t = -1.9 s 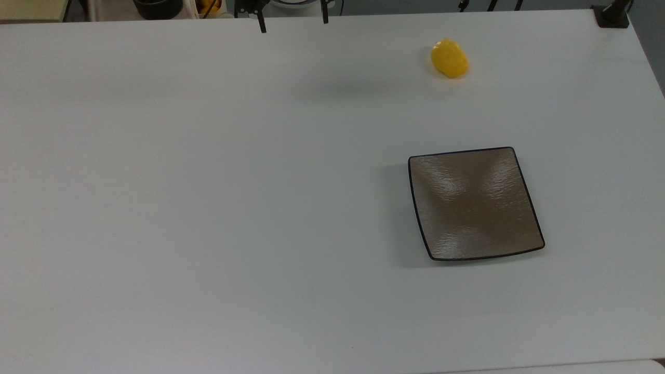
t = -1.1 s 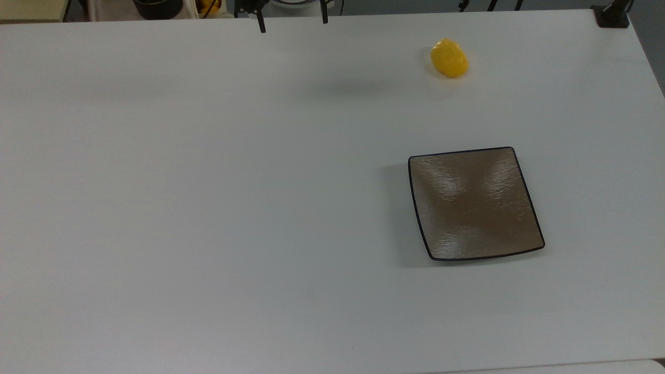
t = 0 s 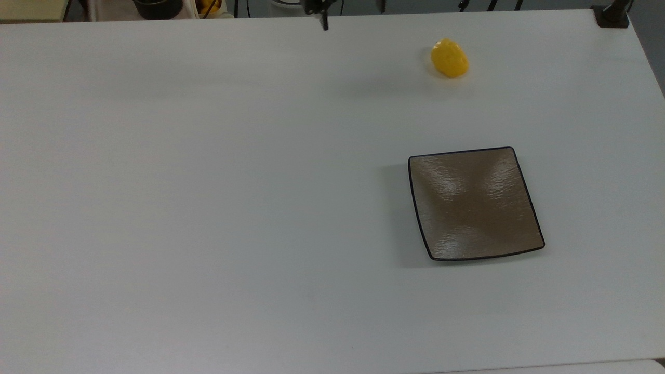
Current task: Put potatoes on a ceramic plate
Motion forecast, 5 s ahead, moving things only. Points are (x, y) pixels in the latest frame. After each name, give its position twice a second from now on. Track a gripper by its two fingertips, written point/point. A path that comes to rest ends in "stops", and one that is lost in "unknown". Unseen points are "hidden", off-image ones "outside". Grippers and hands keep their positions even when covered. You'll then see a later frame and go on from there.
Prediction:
yellow potato: (450, 58) (450, 58) (450, 58) (450, 58) (450, 58) (450, 58) (450, 58) (450, 59) (452, 58) (454, 57) (448, 43)
gripper: (330, 25)/(381, 10) outside outside (432, 12)/outside (430, 34)/(463, 14) (440, 48)/(472, 29) (435, 61)/(466, 44) (431, 67)/(459, 50) (436, 68)/(454, 57) (435, 67)/(456, 56) (424, 53)/(452, 45)

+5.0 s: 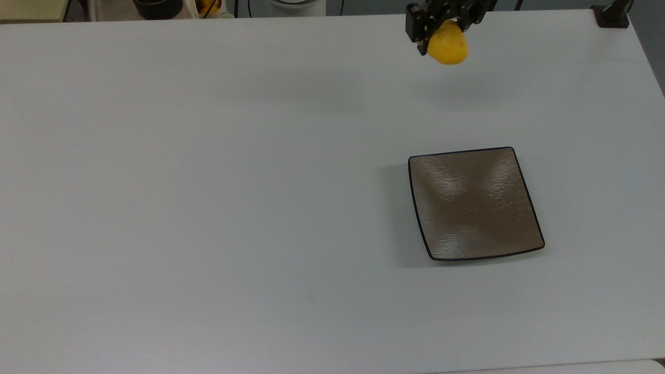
yellow potato: (448, 43) (444, 66) (453, 119) (467, 174) (470, 190) (473, 202) stops
gripper: (424, 53)/(452, 45) (419, 65)/(449, 58) (434, 128)/(466, 121) (447, 183)/(478, 176) (450, 197)/(480, 190) (442, 196)/(488, 186) (417, 172)/(468, 164) (336, 62)/(393, 64) (285, 4)/(343, 11) (261, 2)/(319, 2) (249, 8)/(308, 3)

